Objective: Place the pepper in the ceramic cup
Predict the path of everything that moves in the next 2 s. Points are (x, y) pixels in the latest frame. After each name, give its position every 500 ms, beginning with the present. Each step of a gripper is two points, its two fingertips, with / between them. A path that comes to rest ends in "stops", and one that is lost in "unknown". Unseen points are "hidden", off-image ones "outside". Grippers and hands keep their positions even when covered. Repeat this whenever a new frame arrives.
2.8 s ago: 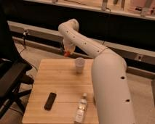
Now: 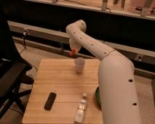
red pepper: (73, 52) (74, 55) (77, 58) (78, 60) (79, 61)
robot gripper: (72, 50)/(76, 53) (73, 53)/(77, 55) (76, 56)/(80, 58) (76, 56)/(82, 60) (76, 57)/(85, 62)

